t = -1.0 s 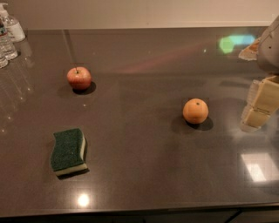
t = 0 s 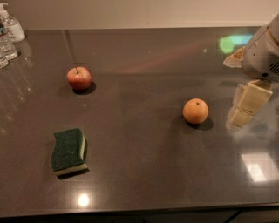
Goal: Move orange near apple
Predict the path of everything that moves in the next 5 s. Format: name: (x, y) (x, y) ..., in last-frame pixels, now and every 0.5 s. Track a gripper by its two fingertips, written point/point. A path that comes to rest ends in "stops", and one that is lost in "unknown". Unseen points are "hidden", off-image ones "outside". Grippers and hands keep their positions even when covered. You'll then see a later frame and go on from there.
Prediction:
orange: (195, 111) (195, 111) (195, 111) (195, 111) (195, 111) (195, 111) (195, 111) (190, 105) (179, 94) (162, 86) (144, 83)
robot gripper: (225, 63)/(231, 128) (215, 69)/(222, 131) (208, 76)/(215, 135) (203, 80)/(209, 138) (199, 83)/(204, 138) (195, 89)/(199, 135) (191, 99)/(194, 125) (186, 93)/(189, 117) (175, 84)/(177, 106) (158, 77)/(159, 98) (141, 74)/(142, 94)

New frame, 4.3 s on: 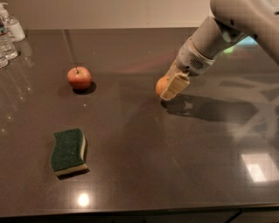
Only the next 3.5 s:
orange: (167, 87) (150, 84) (132, 81) (117, 79) (106, 81) (104, 81) (101, 82) (100, 82)
robot gripper: (163, 78)/(165, 99) (147, 75)/(147, 95) (130, 72)/(130, 92) (115, 71)/(115, 90) (104, 72)/(105, 91) (103, 71)/(103, 93) (101, 71)/(101, 96) (100, 71)/(99, 98)

